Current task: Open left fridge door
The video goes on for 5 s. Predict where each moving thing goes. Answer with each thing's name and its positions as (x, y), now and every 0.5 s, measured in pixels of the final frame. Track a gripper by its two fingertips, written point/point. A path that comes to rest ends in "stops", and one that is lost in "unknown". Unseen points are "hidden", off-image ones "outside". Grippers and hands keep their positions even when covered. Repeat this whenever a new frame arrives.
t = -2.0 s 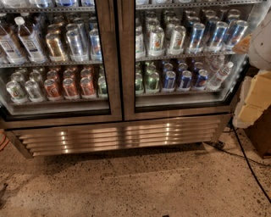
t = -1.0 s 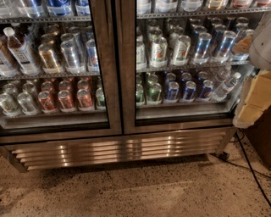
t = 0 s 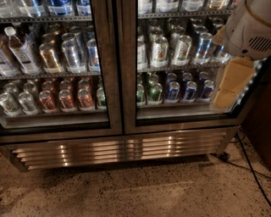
robot gripper: (213, 41)/(216, 111) (195, 48)/(195, 118) (189, 50)/(188, 120) (185, 58)/(193, 120) (191, 67)/(205, 123) (184, 67)/(205, 124) (178, 67)/(199, 124) (168, 68)/(190, 124) (159, 70)/(182, 126) (156, 72)/(186, 124) (157, 72)/(185, 124)

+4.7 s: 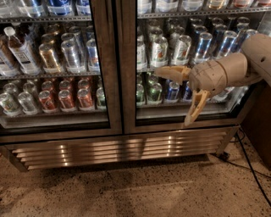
steel-framed glass fridge door: (59, 70) (59, 70) (59, 70) (59, 70) (59, 70) (59, 70) (59, 70) (59, 70) (59, 70) (66, 68) (90, 64)
robot gripper: (155, 72)/(187, 124) (157, 72)/(185, 125) (159, 71)/(182, 125) (160, 71)/(181, 125) (160, 70)/(180, 123) (161, 70)/(180, 121) (159, 61)/(178, 116) (158, 47)/(178, 108) (159, 43)/(180, 104) (159, 45)/(180, 103) (159, 45)/(179, 102)

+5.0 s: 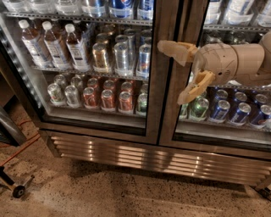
robot gripper: (159, 45)/(179, 102) (161, 45)/(179, 102) (165, 43)/(178, 101) (170, 39)/(178, 97) (170, 27)/(178, 89) (169, 20)/(177, 83) (167, 26)/(174, 85) (166, 30)/(172, 87) (168, 26)/(169, 80) (169, 23)/(166, 73) (169, 20)/(163, 68)

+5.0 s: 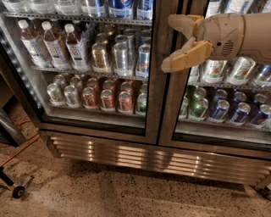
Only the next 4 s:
steel-framed glass fridge door: (90, 64) (100, 64) (109, 64) (116, 64) (116, 64) (116, 64) (111, 64) (86, 68) (26, 81)
robot gripper: (169, 20)/(163, 68) (176, 23)/(166, 67) (183, 25)/(170, 67) (186, 27)/(170, 63) (183, 29)/(164, 52) (175, 32)/(166, 44) (167, 37)/(166, 44) (166, 40)/(165, 45) (165, 39)/(164, 45)

